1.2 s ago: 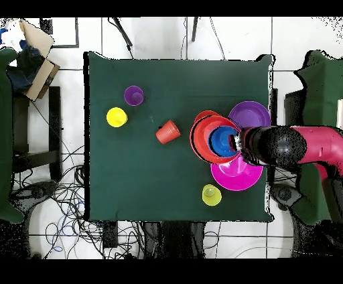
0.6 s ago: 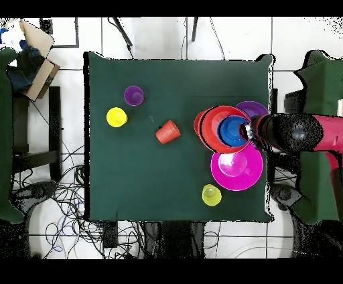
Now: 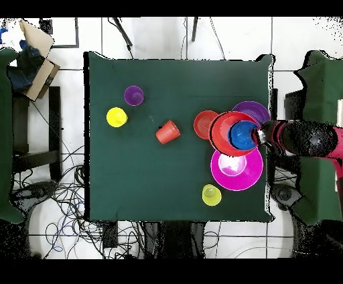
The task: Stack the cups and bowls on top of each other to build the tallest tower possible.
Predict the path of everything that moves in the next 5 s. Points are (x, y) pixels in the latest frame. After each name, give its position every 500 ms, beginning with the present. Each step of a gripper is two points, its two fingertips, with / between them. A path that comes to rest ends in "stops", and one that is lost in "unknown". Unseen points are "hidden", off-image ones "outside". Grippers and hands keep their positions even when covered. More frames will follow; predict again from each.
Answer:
blue cup: (244, 135) (256, 142) (259, 152) (257, 163) (254, 166) (248, 166) (242, 164) (233, 163) (217, 161) (208, 161) (203, 162)
large red bowl: (233, 133) (244, 140) (247, 150) (247, 160) (242, 163) (237, 164) (232, 162) (224, 161) (208, 158) (200, 157) (196, 157)
large pink bowl: (236, 165) (236, 165) (236, 165) (236, 165) (236, 165) (236, 165) (234, 165) (227, 163) (210, 160) (202, 159) (197, 159)
gripper: (256, 132)/(257, 131) (267, 139)/(268, 138) (269, 150)/(270, 150) (266, 159)/(268, 158) (263, 160)/(264, 160) (252, 160)/(253, 160) (249, 158)/(251, 158) (238, 156)/(240, 156) (221, 155)/(223, 155) (217, 157)/(218, 157) (210, 162)/(212, 162)

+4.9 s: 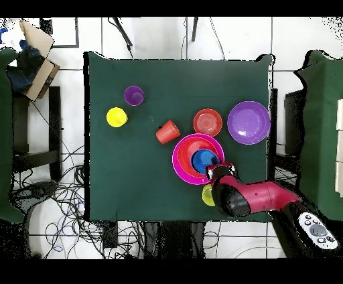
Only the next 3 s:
blue cup: (204, 162) (198, 164) (193, 168) (185, 173) (180, 176) (181, 177) (182, 179)
large red bowl: (197, 156) (191, 157) (188, 159) (182, 164) (183, 166) (185, 167) (186, 168)
large pink bowl: (198, 159) (192, 160) (187, 162) (181, 166) (182, 168) (185, 169) (185, 170)
gripper: (213, 160)/(215, 159) (208, 163)/(209, 163) (203, 168)/(204, 168) (195, 173)/(196, 173) (188, 178)/(198, 177) (187, 181)/(197, 181) (192, 185)/(202, 187)

